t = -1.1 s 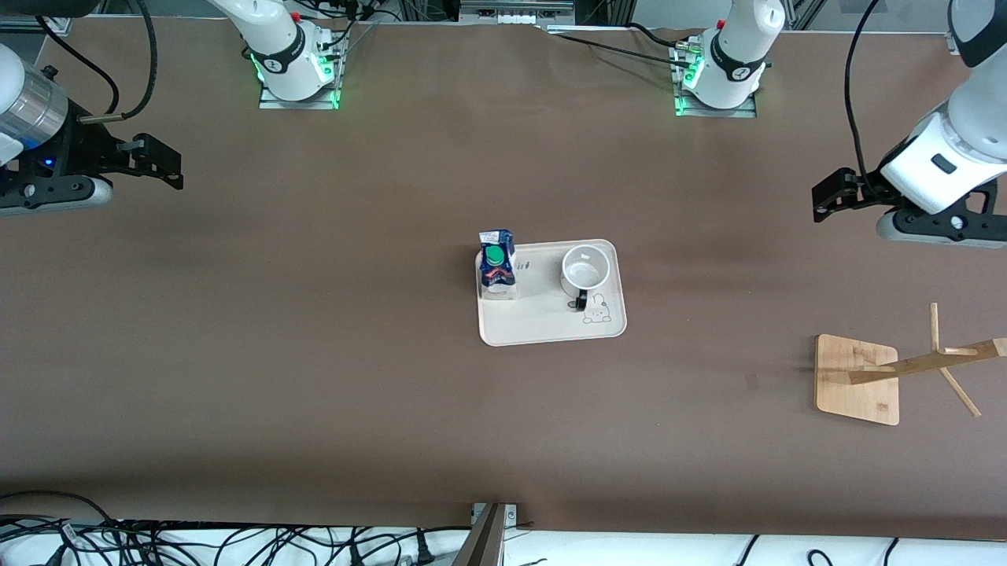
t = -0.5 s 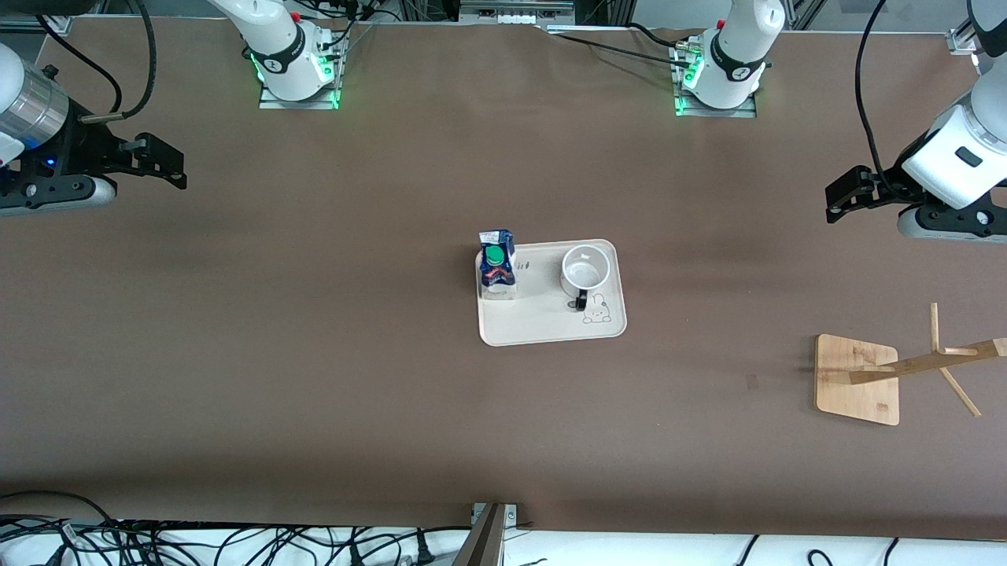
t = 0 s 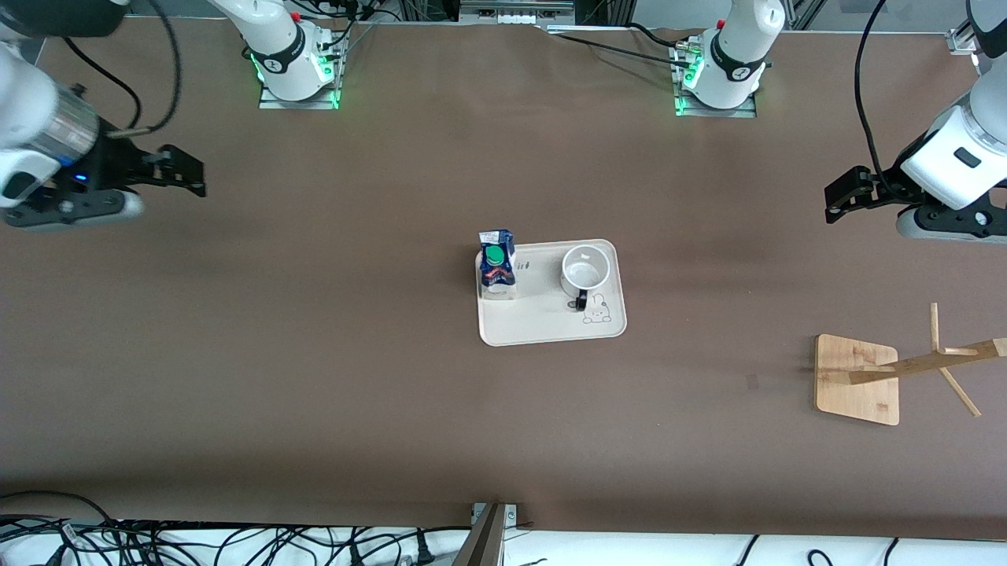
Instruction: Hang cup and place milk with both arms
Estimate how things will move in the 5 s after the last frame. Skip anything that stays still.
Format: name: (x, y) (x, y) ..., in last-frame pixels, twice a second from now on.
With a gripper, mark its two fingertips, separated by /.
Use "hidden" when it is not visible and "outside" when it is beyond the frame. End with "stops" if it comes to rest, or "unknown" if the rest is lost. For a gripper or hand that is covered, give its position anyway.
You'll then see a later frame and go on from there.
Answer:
blue and white milk carton: (497, 264) (497, 264) (497, 264) (497, 264) (497, 264) (497, 263) (494, 260) (450, 268) (358, 288) (280, 290) (271, 281)
robot's left gripper: (830, 217)/(897, 221) (826, 216)/(893, 221) (829, 217)/(896, 221) (830, 217)/(896, 221) (830, 217)/(896, 221) (830, 217)/(896, 221) (830, 217)/(896, 221) (817, 225)/(881, 230) (726, 256)/(780, 265) (612, 288)/(661, 293) (560, 279)/(604, 281)
robot's right gripper: (139, 200)/(200, 192) (269, 215)/(323, 205) (410, 235)/(462, 234) (462, 246)/(511, 250) (476, 250)/(523, 254) (484, 254)/(513, 257) (480, 249)/(505, 252) (431, 243)/(459, 244) (319, 280)/(347, 278) (232, 280)/(258, 278) (232, 274)/(259, 273)

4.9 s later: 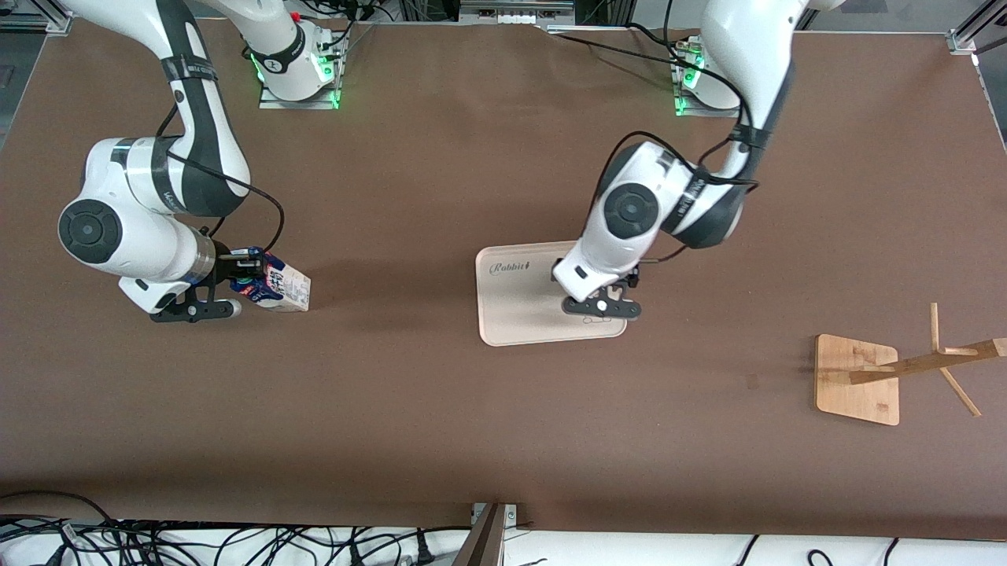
white smiley mug with black handle: (585, 272) (591, 274) (597, 277) (632, 285) (785, 317) (896, 336) (919, 334) (926, 345) (924, 363) stops
robot's left gripper: (567, 282)/(612, 286) (543, 269)/(581, 267) (564, 273)/(569, 273) (594, 284)/(598, 284) (763, 313)/(767, 312) (869, 324)/(873, 324) (901, 321)/(906, 320) (932, 316)/(937, 315) (891, 308)/(940, 305) (848, 265)/(915, 265) (837, 253)/(901, 256)
robot's right gripper: (234, 275)/(259, 273) (214, 276)/(259, 274) (184, 268)/(238, 263) (128, 195)/(190, 188) (112, 186)/(174, 180) (106, 188)/(168, 181) (107, 191)/(169, 183) (104, 192)/(168, 184) (95, 202)/(161, 194) stops

